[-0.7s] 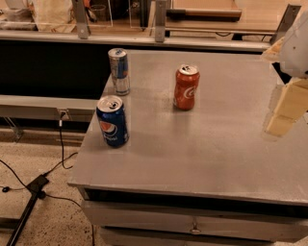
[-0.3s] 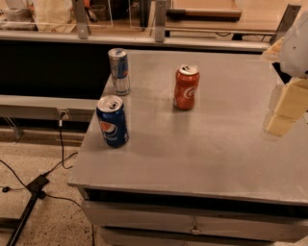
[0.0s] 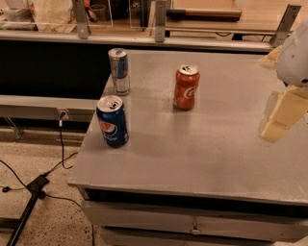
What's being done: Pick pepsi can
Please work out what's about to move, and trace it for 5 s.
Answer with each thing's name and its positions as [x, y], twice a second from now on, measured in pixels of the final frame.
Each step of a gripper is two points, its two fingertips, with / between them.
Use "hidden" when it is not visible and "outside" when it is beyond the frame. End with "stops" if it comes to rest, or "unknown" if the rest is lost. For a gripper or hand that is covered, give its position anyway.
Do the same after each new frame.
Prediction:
blue Pepsi can: [113, 122] [113, 122] [113, 122] [113, 122] [113, 122] [113, 122] [113, 122] [112, 122] [110, 124] [108, 124] [104, 113]
robot gripper: [263, 143]/[258, 62] [235, 159]/[233, 86] [221, 163]/[220, 92] [206, 163]/[207, 92] [172, 166]/[179, 95] [142, 165]/[155, 96] [117, 158]/[136, 94] [106, 146]/[121, 101] [103, 136]/[115, 109] [101, 136]/[113, 108] [97, 126]/[110, 96]

